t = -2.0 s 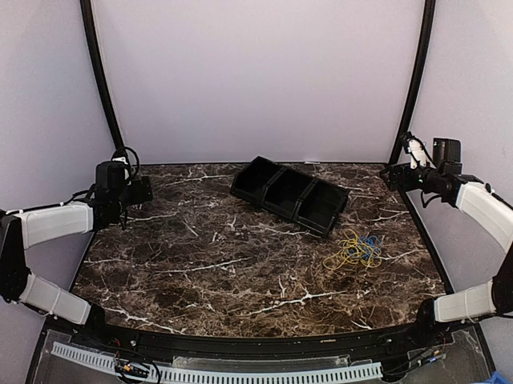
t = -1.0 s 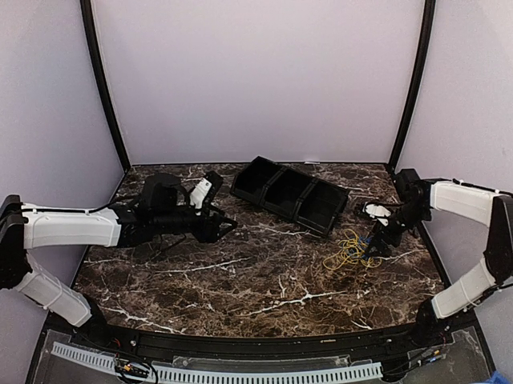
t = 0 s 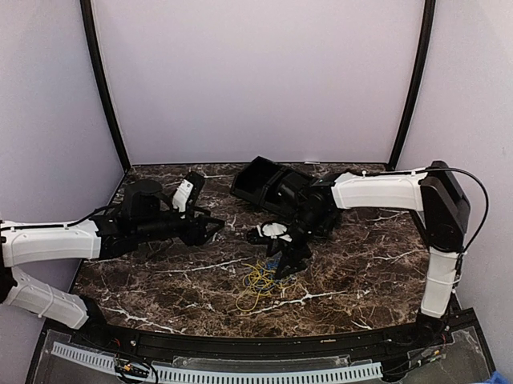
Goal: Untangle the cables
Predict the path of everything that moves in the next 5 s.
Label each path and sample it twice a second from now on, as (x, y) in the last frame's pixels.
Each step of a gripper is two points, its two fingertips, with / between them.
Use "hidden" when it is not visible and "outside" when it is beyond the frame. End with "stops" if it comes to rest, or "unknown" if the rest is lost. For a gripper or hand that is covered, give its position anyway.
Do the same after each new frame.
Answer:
short yellow cable: (261, 278) (261, 278) (261, 278) (261, 278) (261, 278) (261, 278) (261, 278) (261, 278) (259, 266) (248, 254) (234, 223)
long yellow cable: (258, 288) (258, 288) (258, 288) (258, 288) (258, 288) (258, 288) (258, 288) (258, 288) (256, 288) (248, 293) (241, 303)
coiled yellow cable: (266, 282) (266, 282) (266, 282) (266, 282) (266, 282) (266, 282) (266, 282) (266, 282) (265, 281) (254, 285) (246, 294)
blue cable: (277, 269) (278, 269) (278, 269) (278, 269) (278, 269) (278, 269) (278, 269) (278, 269) (277, 269) (260, 273) (251, 282)
robot's left gripper: (210, 214)/(224, 224) (227, 239)/(234, 250) (258, 251)/(261, 264) (253, 256)/(255, 269) (250, 257)/(251, 268) (250, 264)/(251, 267) (249, 264)/(250, 270) (251, 264)/(251, 265) (247, 241)/(247, 242) (238, 231)/(238, 231) (219, 183)/(219, 183)
robot's right gripper: (277, 278)/(270, 256) (295, 275)/(289, 252) (293, 264)/(289, 245) (294, 263)/(290, 244) (295, 264)/(292, 245) (293, 259)/(290, 241) (291, 255)/(288, 238) (290, 254)/(287, 238) (266, 236)/(264, 221) (249, 265)/(246, 252) (247, 277)/(246, 273)

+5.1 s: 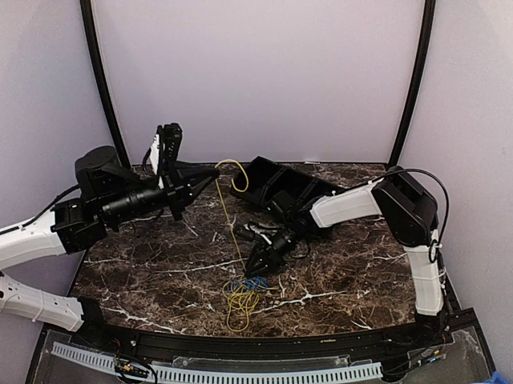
short yellow cable: (232, 218) (218, 59) (232, 104) (230, 153) (238, 165) (243, 152) (247, 153) (257, 163) (263, 173) (261, 176) (260, 184)
robot's left gripper: (217, 170)/(217, 170) (145, 9)/(145, 10) (189, 63)/(189, 64) (214, 114)/(214, 114) (217, 131)/(218, 131) (226, 121)/(226, 121) (234, 117)/(234, 117) (245, 132)/(245, 132) (257, 162)/(257, 162) (254, 170)/(255, 170) (249, 175)/(258, 173)
robot's right gripper: (247, 277)/(246, 273) (247, 280)/(247, 275) (258, 251)/(256, 238) (308, 218)/(309, 204) (343, 227)/(349, 212) (343, 227)/(350, 212) (342, 227)/(350, 212) stops

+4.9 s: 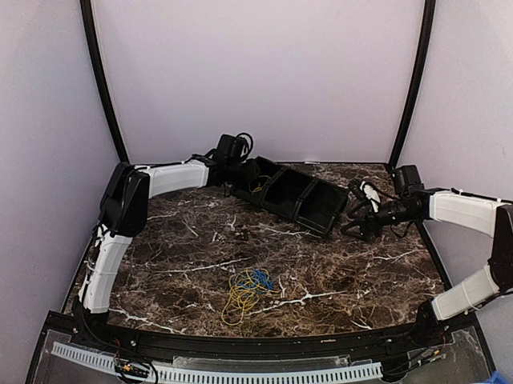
long yellow cable: (240, 299) (240, 299) (240, 299) (240, 299) (240, 299) (240, 299) (240, 298) (234, 292) (221, 266) (194, 190) (188, 153)
coiled yellow cable: (248, 290) (248, 290) (248, 290) (248, 290) (248, 290) (248, 290) (248, 290) (245, 291) (242, 291) (229, 277) (229, 258)
robot's left gripper: (250, 174)/(259, 172) (236, 175)/(246, 176) (224, 243)/(232, 246) (208, 272)/(216, 274) (216, 298)/(224, 302) (223, 299)/(229, 303) (232, 300)/(233, 300) (223, 284)/(223, 284) (198, 242)/(198, 242) (174, 92)/(174, 92) (153, 22)/(153, 22)
robot's right gripper: (342, 231)/(349, 216) (342, 230)/(349, 215) (342, 228)/(347, 213) (306, 259)/(304, 241) (273, 279)/(268, 258) (267, 284)/(262, 264) (267, 284)/(262, 263) (248, 288)/(240, 263) (240, 293)/(238, 284) (241, 298)/(241, 293) (243, 301)/(243, 297)

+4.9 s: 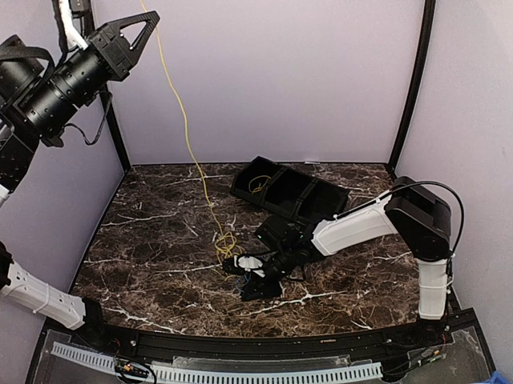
long yellow cable: (189, 148) (182, 186) (179, 205) (173, 202) (156, 181) (150, 162) (141, 152) (146, 209) (185, 268) (219, 277) (225, 280)
coiled yellow cable: (230, 257) (222, 266) (219, 270) (222, 271) (222, 277) (220, 281) (221, 274) (243, 272) (275, 278) (277, 276) (279, 269)
blue cable: (248, 283) (242, 280) (241, 278) (244, 277) (242, 274) (237, 275) (235, 272) (253, 267) (290, 275) (294, 273) (297, 267)
robot's left gripper: (156, 15)/(157, 15) (164, 97)/(164, 97) (154, 111)/(154, 111) (153, 104)/(153, 104) (140, 24)/(141, 24) outside outside (102, 41)/(103, 42) (139, 162)/(141, 162) (196, 222)/(212, 230) (239, 259)/(251, 266)
robot's right gripper: (243, 300)/(243, 297) (248, 294)/(245, 278) (221, 269)/(221, 247) (200, 282)/(199, 267) (201, 276)/(201, 273) (211, 286)/(211, 274) (221, 279)/(221, 266) (240, 276)/(241, 267) (274, 280)/(275, 277) (277, 275)/(277, 272) (278, 268)/(278, 265)

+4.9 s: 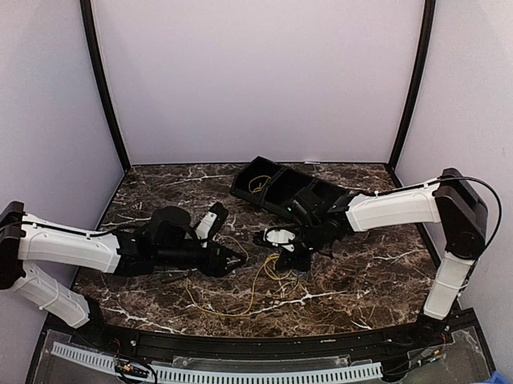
long yellow cable: (224, 280) (225, 281) (225, 282) (225, 272) (215, 235) (217, 258) (222, 274) (224, 268) (206, 203) (202, 156) (205, 123)
coiled yellow cable: (279, 270) (279, 266) (279, 264) (274, 261) (237, 233) (229, 246) (237, 261) (242, 262) (246, 274) (248, 280) (248, 282)
blue cable: (297, 267) (298, 264) (298, 263) (296, 261) (282, 253) (277, 263) (278, 271) stops
robot's left gripper: (232, 254)/(245, 261) (252, 267)/(262, 273) (256, 267)/(262, 271) (252, 259)/(252, 259) (186, 179)/(187, 179) (211, 201)/(212, 201) (236, 241)/(237, 241) (235, 230)/(235, 230) (186, 116)/(186, 117) (169, 67)/(169, 67) outside
robot's right gripper: (278, 268)/(278, 265) (278, 262)/(279, 260) (278, 263)/(278, 260) (285, 262)/(286, 257) (286, 266)/(287, 264) (291, 262)/(292, 247) (271, 259)/(269, 239) (234, 246)/(233, 240) (246, 263)/(246, 260) (265, 261)/(265, 253) (278, 254)/(277, 242)

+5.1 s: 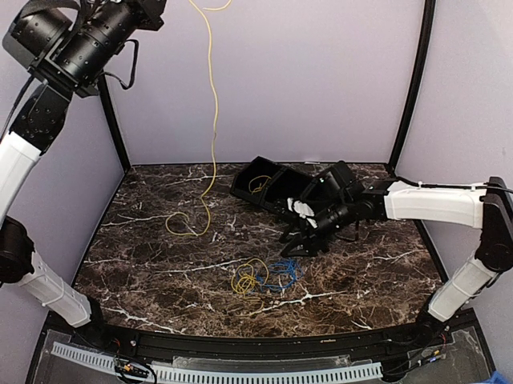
long yellow cable: (205, 118) (255, 120) (241, 96) (237, 139) (247, 167) (249, 187) (243, 195) (245, 200) (245, 204) stops
robot's left gripper: outside (232, 4)/(232, 4) (216, 4)/(216, 4) (242, 62)/(243, 62) (246, 111)/(246, 111) (244, 141)/(244, 140) (225, 159)/(225, 159) (245, 161)/(245, 161) (251, 166)/(254, 166) (237, 157)/(252, 158) (252, 198)/(264, 202)
robot's right gripper: (282, 255)/(281, 241) (298, 254)/(298, 237) (298, 256)/(299, 239) (299, 257)/(301, 239) (299, 259)/(301, 242) (300, 261)/(301, 244) (300, 262)/(301, 245) stops

